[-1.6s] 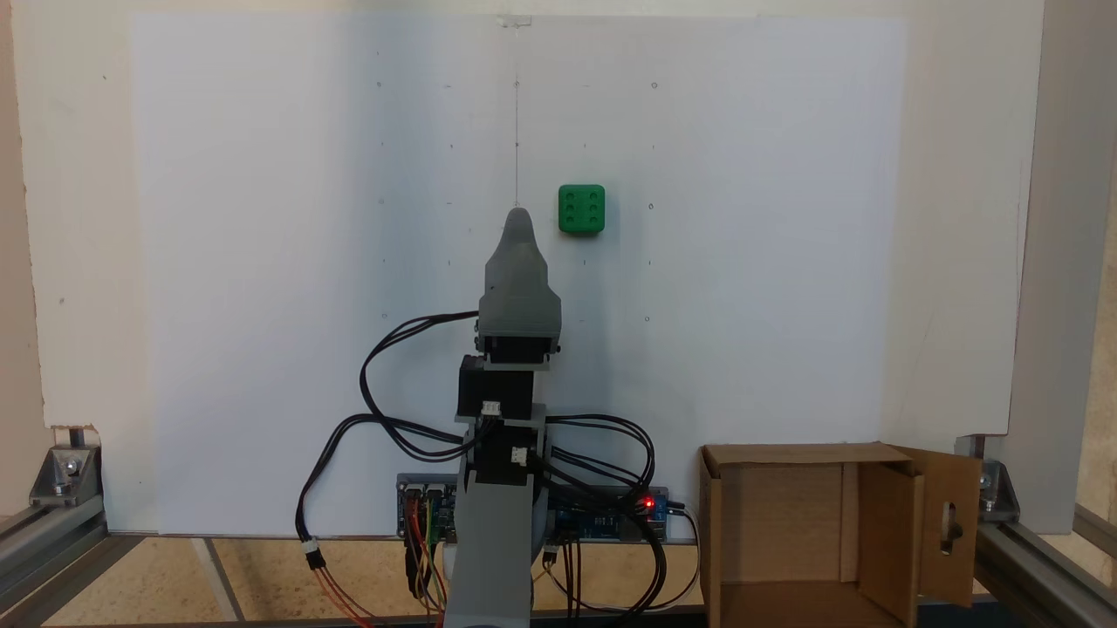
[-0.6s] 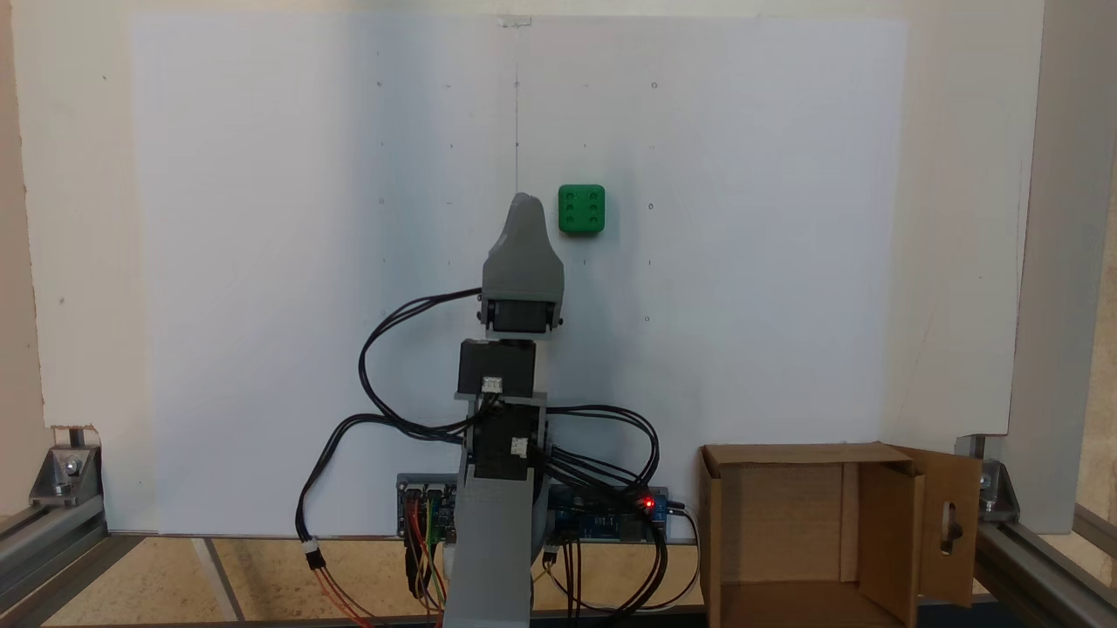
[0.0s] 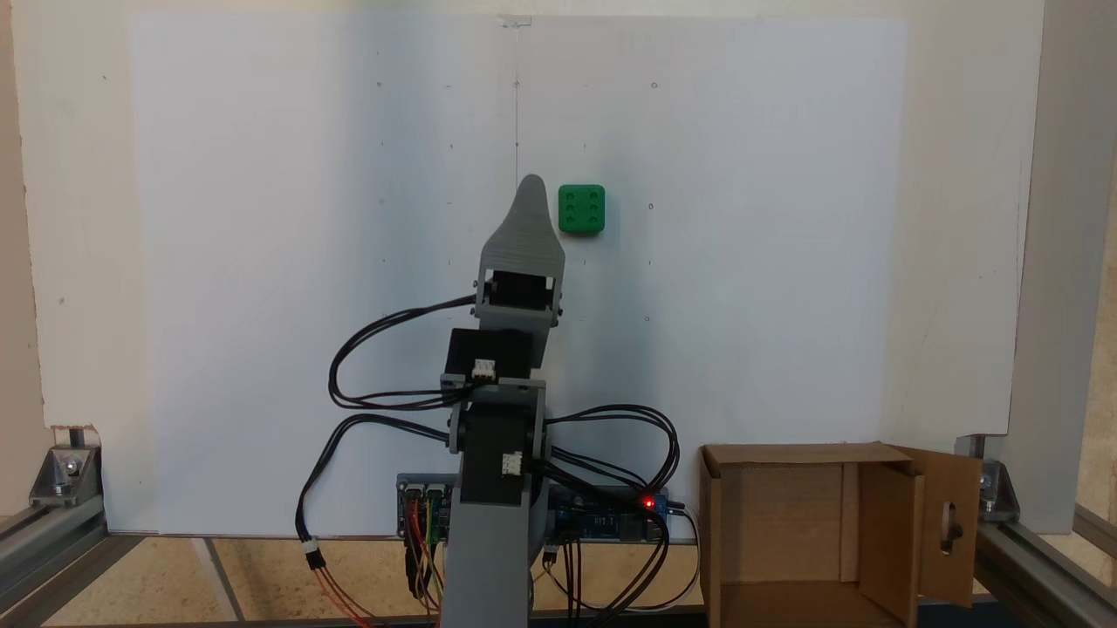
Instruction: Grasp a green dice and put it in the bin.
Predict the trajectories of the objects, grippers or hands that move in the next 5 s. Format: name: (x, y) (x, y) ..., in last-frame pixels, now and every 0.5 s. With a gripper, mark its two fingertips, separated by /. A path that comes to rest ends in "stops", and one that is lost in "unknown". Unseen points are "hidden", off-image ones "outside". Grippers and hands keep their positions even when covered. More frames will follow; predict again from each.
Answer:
gripper: (535, 174)/(518, 227) (570, 237)/(539, 305) (562, 202)/(552, 278) (566, 175)/(558, 252) (569, 171)/(561, 247) (574, 170)/(565, 243) (585, 168)/(573, 239) (580, 168)/(575, 238) stops

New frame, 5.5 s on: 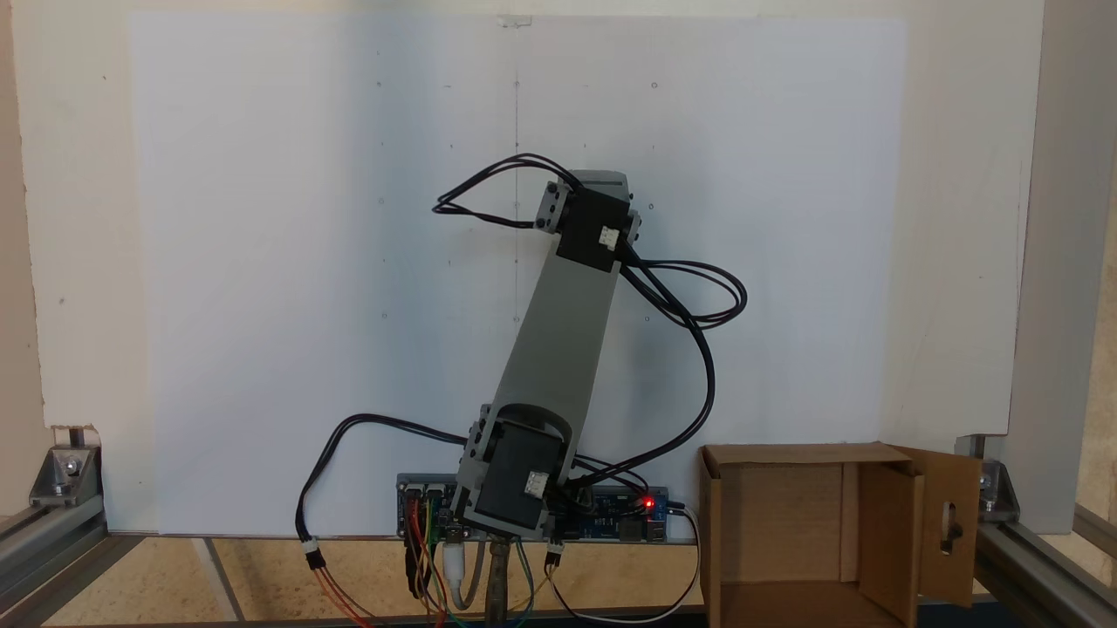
green dice: hidden hidden (709, 347) (816, 487) (835, 529) (823, 542) (812, 557) (803, 569) stops
gripper: (586, 192)/(583, 225) (598, 191)/(593, 228) (685, 297)/(662, 329) (883, 507)/(840, 505) (878, 544)/(840, 542) (913, 545)/(840, 541) (973, 386)/(883, 395) (711, 125)/(667, 187) (561, 140)/(551, 196) (515, 153)/(516, 184) (507, 185)/(511, 187)

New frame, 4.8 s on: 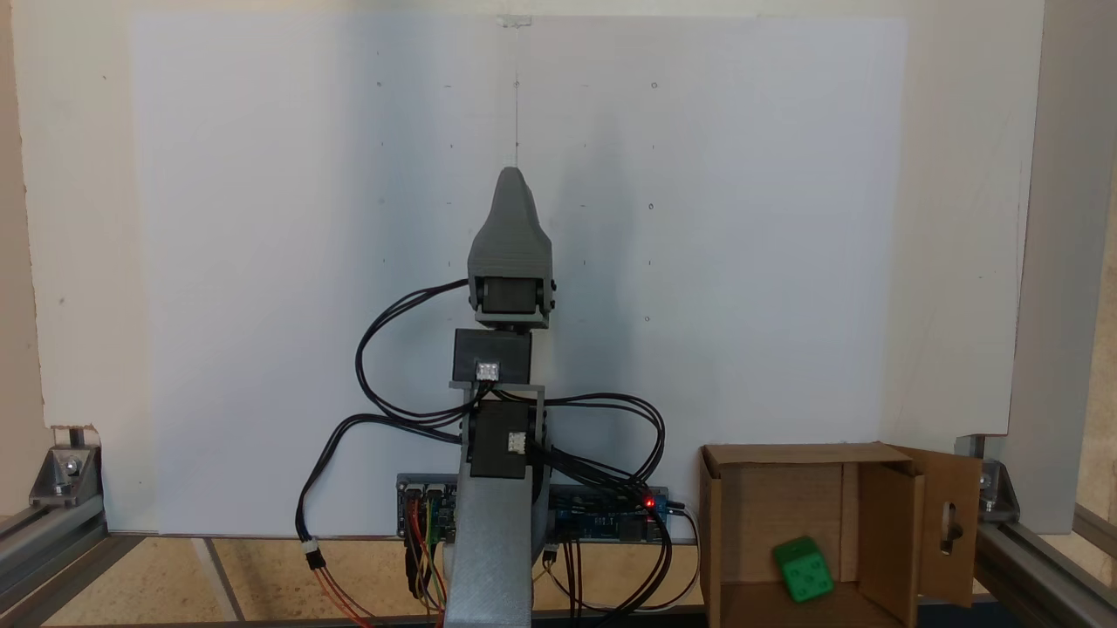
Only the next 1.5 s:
gripper: (511, 170)/(514, 186) (506, 195)/(510, 197) (508, 206)/(511, 207) (505, 208)/(509, 210)

